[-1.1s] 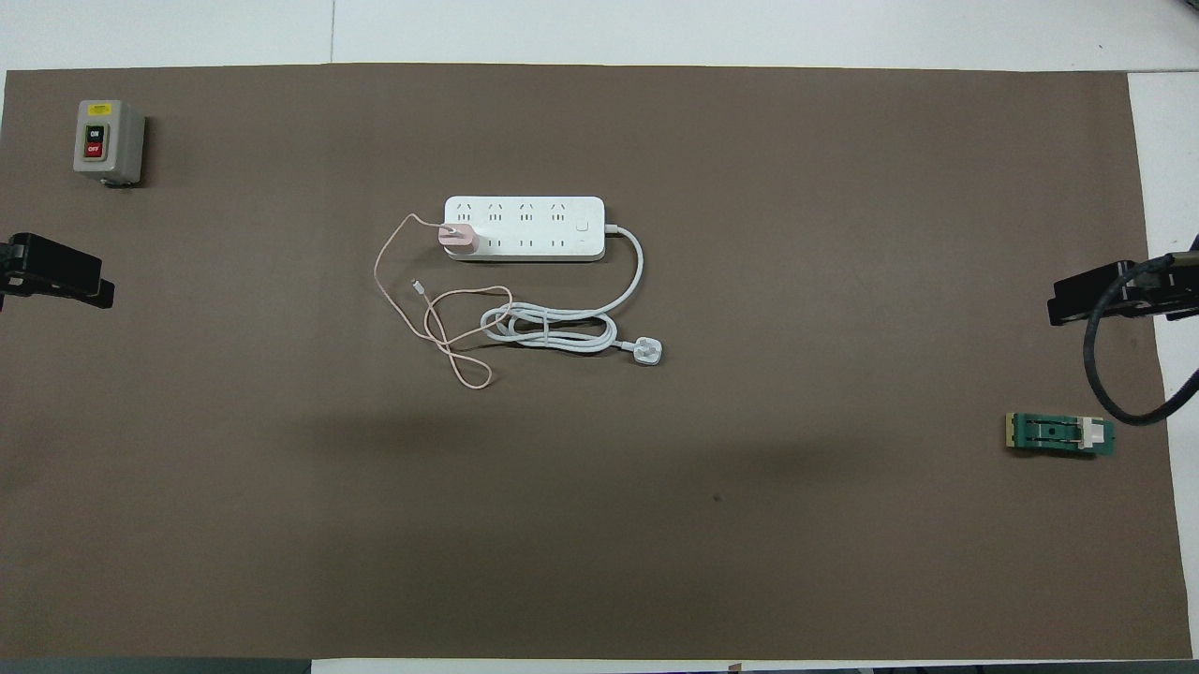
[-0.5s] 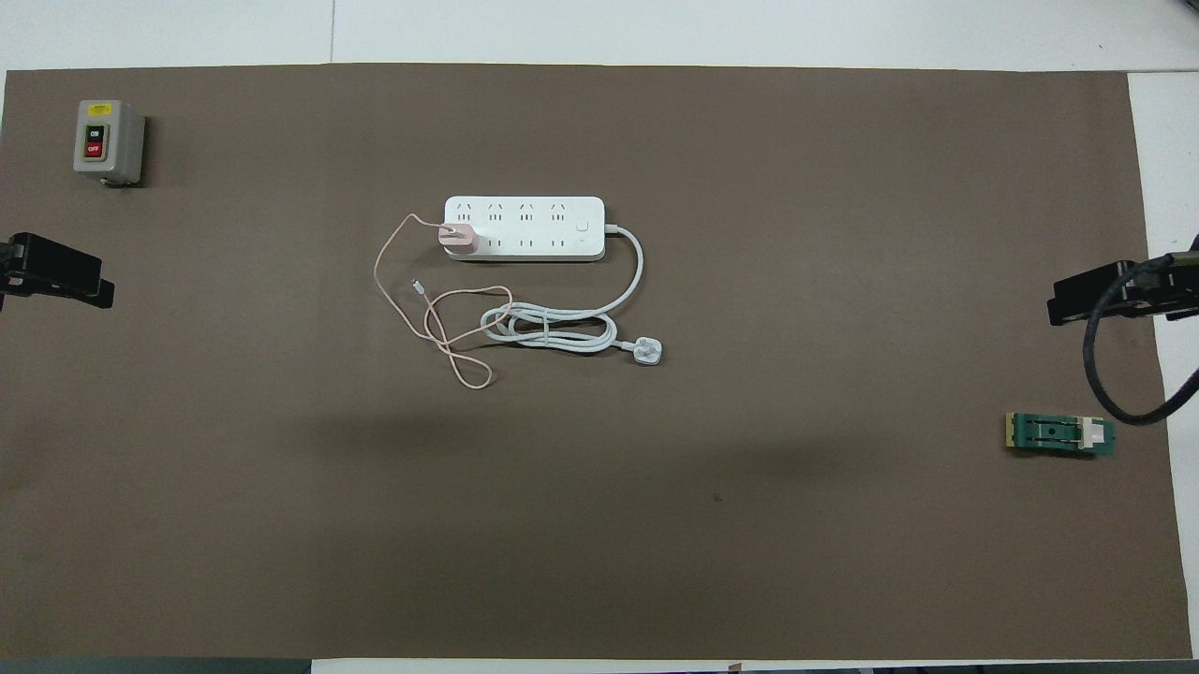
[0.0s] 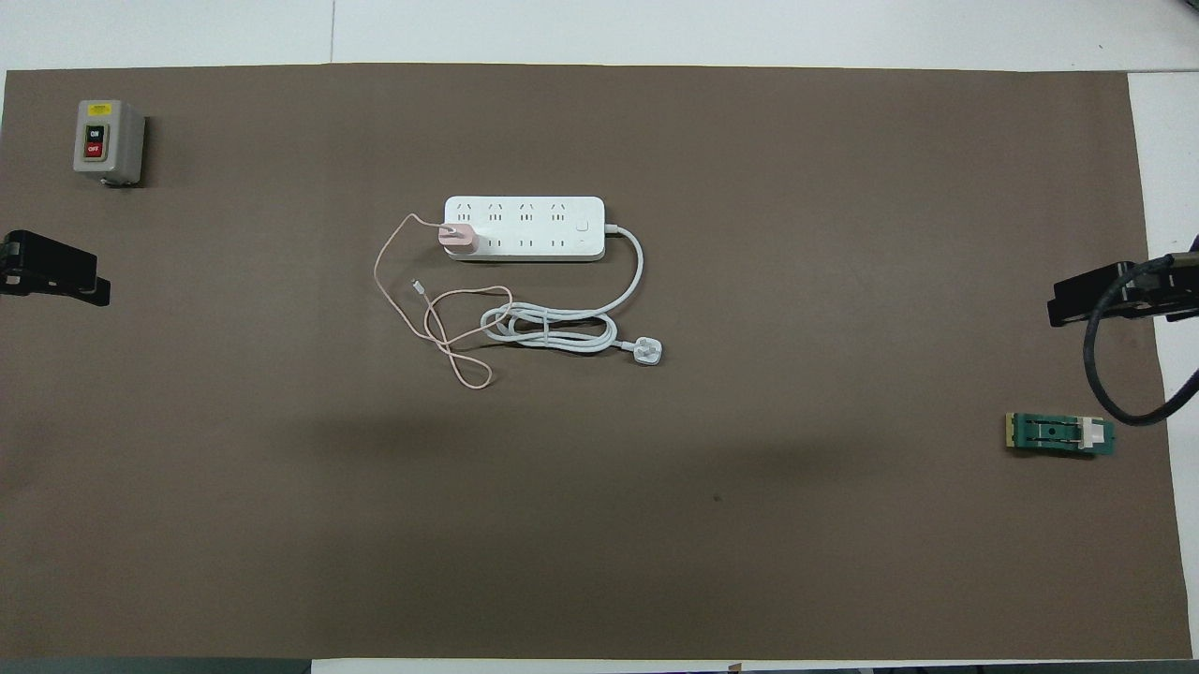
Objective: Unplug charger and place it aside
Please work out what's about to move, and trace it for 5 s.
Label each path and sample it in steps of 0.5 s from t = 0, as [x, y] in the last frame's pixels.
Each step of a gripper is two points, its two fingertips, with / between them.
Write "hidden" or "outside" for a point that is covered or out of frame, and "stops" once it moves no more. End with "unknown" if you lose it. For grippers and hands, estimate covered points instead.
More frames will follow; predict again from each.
robot's left gripper: [95, 294]/outside [207, 265]/[115, 307] [327, 185]/[285, 252] [384, 162]/[380, 231] [431, 183]/[428, 248] [446, 198]/[445, 260] [450, 223]/[450, 250] [451, 227]/[450, 248] [451, 227]/[450, 248] [450, 227]/[450, 248] [436, 218]/[434, 240]
robot's right gripper: [1168, 308]/[1059, 313] [1142, 306]/[1038, 310] [1030, 304]/[938, 295] [833, 294]/[768, 254] [670, 302]/[638, 239] [596, 283]/[584, 220] [575, 267]/[567, 207] [575, 255]/[565, 195] stops

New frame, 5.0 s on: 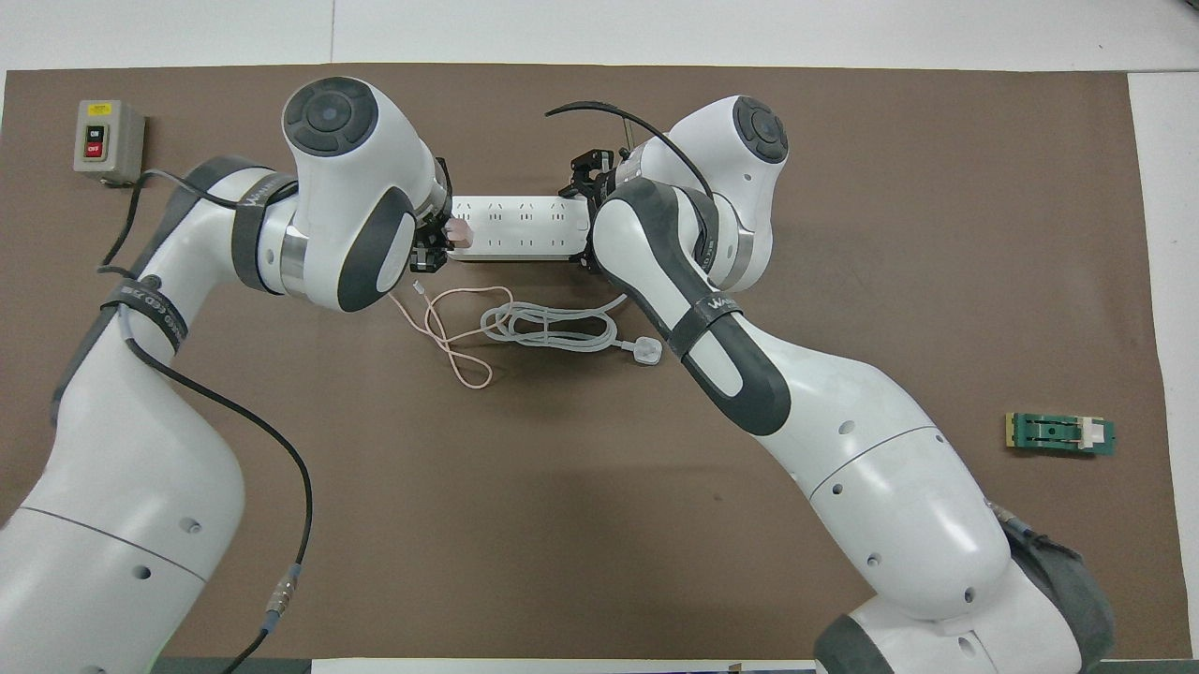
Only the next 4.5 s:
pink charger with cable: [453, 232] [253, 219] [44, 286] [138, 305] [246, 383] stops
robot's left gripper: [445, 222]/[444, 243] [244, 210]/[237, 236] [34, 269]/[18, 295] [114, 279]/[90, 315] [96, 238]/[29, 299] [61, 283]/outside [108, 321]/[7, 334] [58, 330]/outside [57, 331]/outside [55, 317]/outside
robot's right gripper: [575, 255]/[565, 197] [575, 255]/[565, 197] [576, 255]/[566, 193] [627, 236]/[609, 166] [755, 233]/[713, 156] [890, 234]/[815, 174] [1058, 207]/[955, 195] [1193, 275]/[1082, 275] [1187, 301]/[1075, 304] [1184, 303]/[1072, 306]

